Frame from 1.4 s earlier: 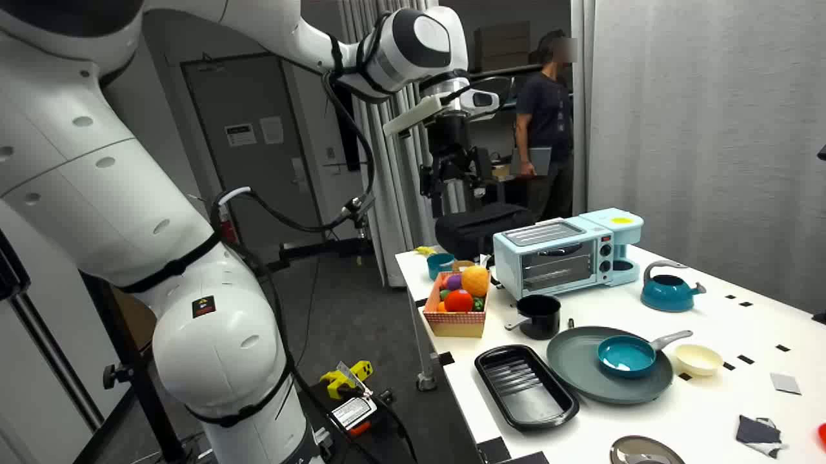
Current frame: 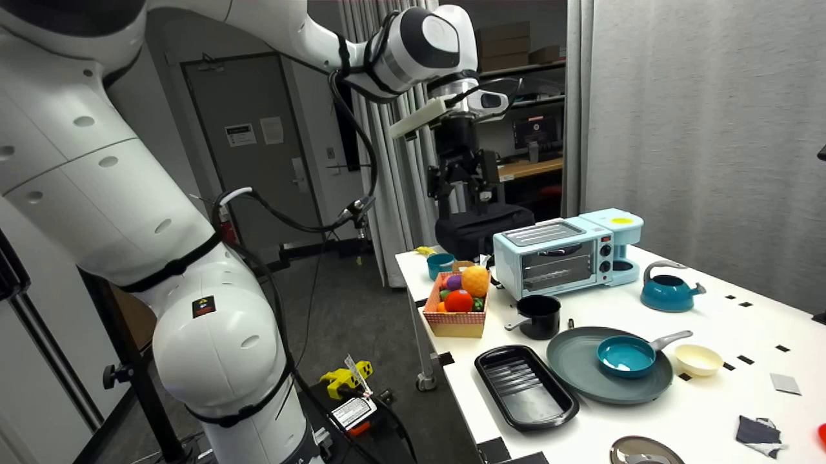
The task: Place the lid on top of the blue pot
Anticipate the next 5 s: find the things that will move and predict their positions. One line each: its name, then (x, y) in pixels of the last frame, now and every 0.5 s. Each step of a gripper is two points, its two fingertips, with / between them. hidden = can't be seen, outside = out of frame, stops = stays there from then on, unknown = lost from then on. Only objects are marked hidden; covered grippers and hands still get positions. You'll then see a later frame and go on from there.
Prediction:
gripper: (484, 215)/(449, 219) (522, 244)/(485, 241) (559, 292)/(525, 276) (584, 322)/(555, 300) (601, 341)/(574, 317) (603, 340)/(575, 316) (604, 352)/(577, 326) (617, 382)/(590, 353) (633, 407)/(605, 376) (645, 435)/(618, 398) (647, 454)/(620, 416)

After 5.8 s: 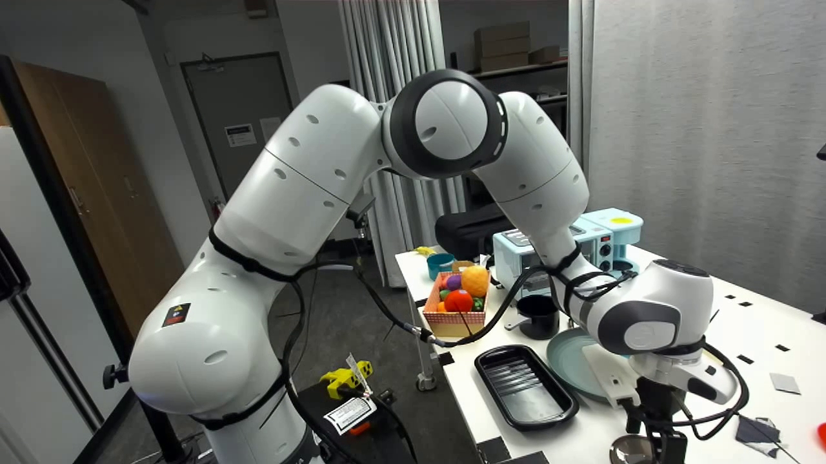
round glass lid: (648, 459) (653, 453) (661, 449) (669, 444) (678, 404) (684, 356) (662, 339) (642, 335) (640, 322) (632, 323) (629, 327)
gripper: outside/(633, 434) (659, 460)/(645, 437) (657, 449)/(653, 443) (670, 448)/(666, 442) (694, 412)/(689, 406) (688, 353)/(682, 349) (665, 336)/(660, 333) (644, 333)/(639, 330) (644, 318)/(639, 316) (634, 320)/(629, 318) (631, 324)/(626, 322)

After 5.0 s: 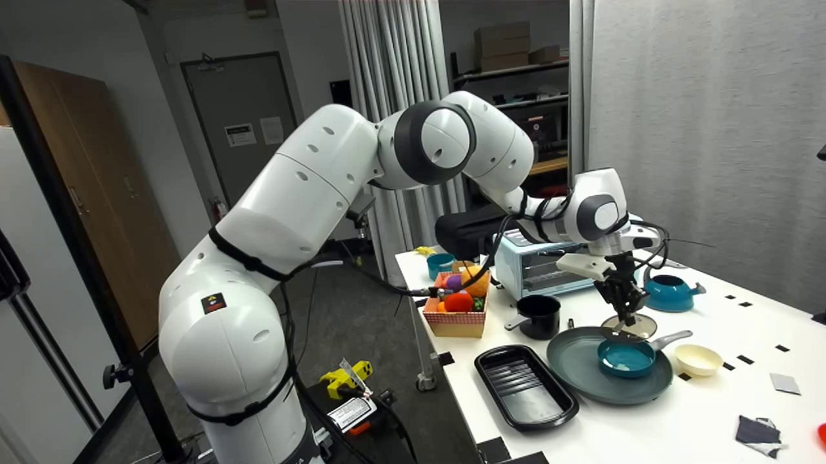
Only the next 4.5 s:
round glass lid: (629, 327) (629, 341) (627, 348) stops
gripper: (631, 324)/(626, 322) (632, 336)/(627, 334) (630, 342)/(625, 340) (631, 347)/(623, 344) (641, 348)/(615, 337) (649, 343)/(616, 330) (636, 335)/(604, 320) (625, 322)/(593, 305) (616, 307)/(585, 289) (610, 306)/(579, 286)

